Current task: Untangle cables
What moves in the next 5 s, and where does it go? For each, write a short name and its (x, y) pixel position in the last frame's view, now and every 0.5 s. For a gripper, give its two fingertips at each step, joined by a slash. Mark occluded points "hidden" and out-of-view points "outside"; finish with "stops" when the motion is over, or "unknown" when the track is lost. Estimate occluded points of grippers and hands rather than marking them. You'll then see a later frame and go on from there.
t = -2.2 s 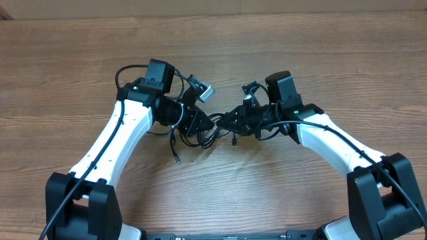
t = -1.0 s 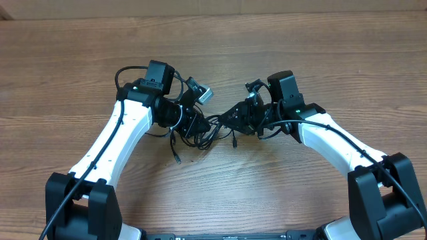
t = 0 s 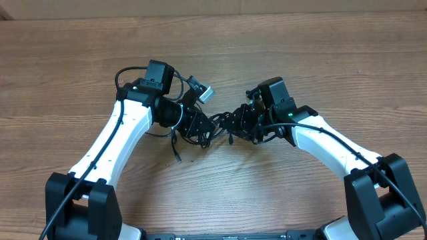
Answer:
tangled black cables: (198, 133) (197, 131) (198, 130) (197, 130) (200, 120) (207, 113) (202, 112) (188, 113) (189, 118) (193, 123) (195, 123)
robot's left gripper: (214, 128)/(214, 128) (214, 127)/(214, 127) (214, 126)/(214, 126) (212, 126)/(212, 126) (195, 114)/(195, 114) (152, 94)/(152, 94) (134, 98)/(135, 98) (164, 96)/(164, 96) (191, 106)/(191, 106) (190, 109)/(190, 109) (192, 110)/(193, 110)
robot's right gripper: (223, 125)/(228, 129) (221, 121)/(226, 125) (215, 120)/(220, 124) (215, 123)/(215, 123) (222, 113)/(222, 113) (247, 97)/(247, 97) (299, 79)/(299, 79) (293, 91)/(295, 97) (247, 112)/(260, 116) (208, 122)/(222, 128) (197, 123)/(211, 131)

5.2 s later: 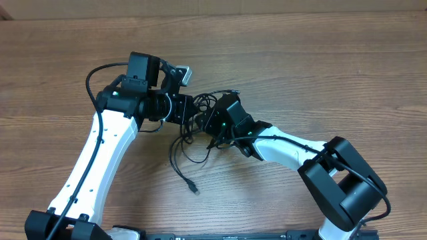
tangled black cables: (195, 123) (207, 120) (204, 105) (252, 113) (241, 110) (234, 111) (232, 112) (239, 98) (236, 107) (232, 115) (230, 120)
robot's left gripper: (196, 110)/(196, 110) (167, 101)/(168, 101) (138, 87)/(138, 87) (115, 85)/(116, 85) (149, 95)/(165, 94) (182, 105)/(196, 103) (203, 95)/(215, 93) (210, 117)/(212, 117) (174, 110)/(187, 107) (217, 92)/(226, 95) (238, 101)/(241, 103)
robot's right gripper: (198, 119)/(207, 125) (242, 125)/(242, 125) (275, 128)/(275, 128) (322, 125)/(322, 125) (294, 120)/(294, 120) (269, 100)/(269, 100) (254, 91)/(254, 91) (251, 79)/(251, 79) (253, 77)/(253, 77) (238, 88)/(238, 88) (229, 96)/(229, 96)

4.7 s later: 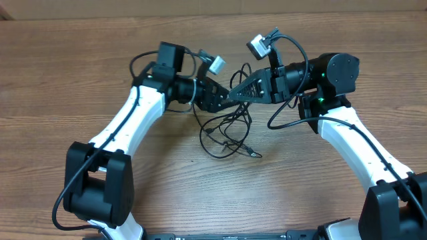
tangled black cables: (231, 119) (230, 121) (210, 110) (201, 113) (196, 118) (201, 128) stops
robot's left gripper: (231, 95)/(239, 101) (225, 108)/(227, 108) (160, 113)/(161, 113) (144, 108)/(145, 108) (142, 87)/(142, 87) (138, 98)/(149, 92) (160, 106)/(172, 103) (190, 103)/(194, 103) (171, 117)/(181, 115) (175, 119)/(181, 117) (175, 118)/(182, 117)
robot's right gripper: (231, 94)/(231, 94) (229, 96)/(229, 96) (232, 93)/(232, 93) (237, 104)/(237, 104) (244, 115)/(245, 116) (265, 123)/(287, 135) (266, 121)/(291, 135) (266, 122)/(291, 136) stops

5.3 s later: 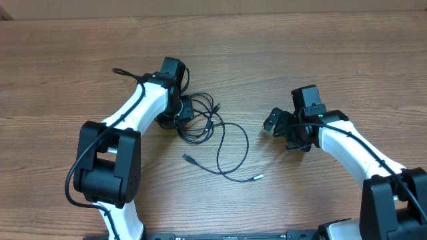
tangled black cables: (204, 129) (204, 129) (204, 129) (205, 129) (204, 130) (203, 130) (203, 133) (201, 137) (199, 141) (200, 145) (205, 148)
robot's left gripper: (179, 120)/(187, 118) (182, 119)/(191, 117) (185, 116)/(191, 114) (192, 115)/(192, 115) (194, 106)/(194, 106) (193, 86)/(193, 86) (204, 98)/(204, 98) (202, 112)/(203, 112) (194, 84)/(194, 84) (187, 94)/(187, 94) (204, 100)/(204, 100)
robot's right gripper: (266, 125)/(292, 139) (266, 125)/(292, 139) (266, 125)/(292, 139) (266, 125)/(292, 139) (266, 125)/(292, 139) (266, 125)/(292, 139) (266, 125)/(292, 139) (266, 125)/(292, 139) (240, 126)/(259, 134) (233, 116)/(239, 122) (219, 118)/(230, 128)

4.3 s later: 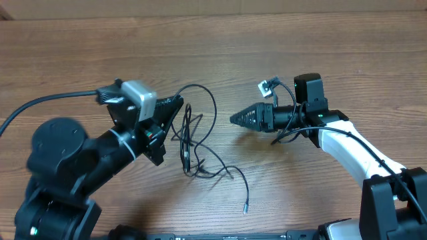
tangled black cables: (198, 143) (203, 147) (208, 150) (212, 153) (214, 152) (212, 149) (209, 148) (208, 152) stops
robot's left gripper: (181, 98)/(181, 98) (196, 94)/(196, 94) (208, 105)/(208, 105) (206, 111)/(206, 111) (196, 109)/(196, 109) (185, 89)/(185, 89) (136, 84)/(136, 84) (130, 115)/(130, 115) (124, 125)/(124, 125) (114, 124)/(115, 124) (105, 123)/(110, 120)
robot's right gripper: (233, 120)/(241, 121) (222, 128)/(233, 138) (216, 125)/(229, 136) (213, 137)/(220, 140) (244, 144)/(244, 144) (251, 140)/(251, 140) (252, 140)/(252, 140) stops

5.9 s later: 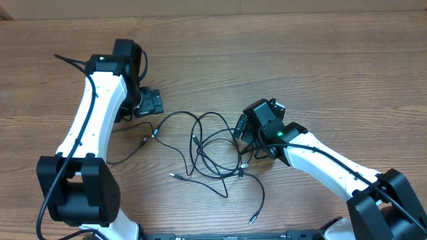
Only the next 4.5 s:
tangled black cables: (204, 153) (204, 153) (204, 153) (204, 153) (204, 153) (205, 152) (206, 152) (208, 152) (213, 149) (210, 141)
robot's left gripper: (124, 119)/(156, 112) (150, 118)/(177, 111) (170, 152)/(195, 148) (179, 159)/(198, 156) (181, 159)/(196, 157) (184, 160)/(192, 159) (188, 158)/(189, 158) (188, 156)/(188, 156) (186, 121)/(186, 121) (172, 71)/(172, 71)
robot's right gripper: (240, 127)/(268, 139) (225, 126)/(250, 131) (217, 149)/(236, 150) (215, 162)/(225, 160) (215, 164)/(231, 162) (203, 158)/(221, 156) (212, 167)/(218, 166) (232, 151)/(232, 151) (241, 142)/(241, 142) (243, 139)/(244, 139)

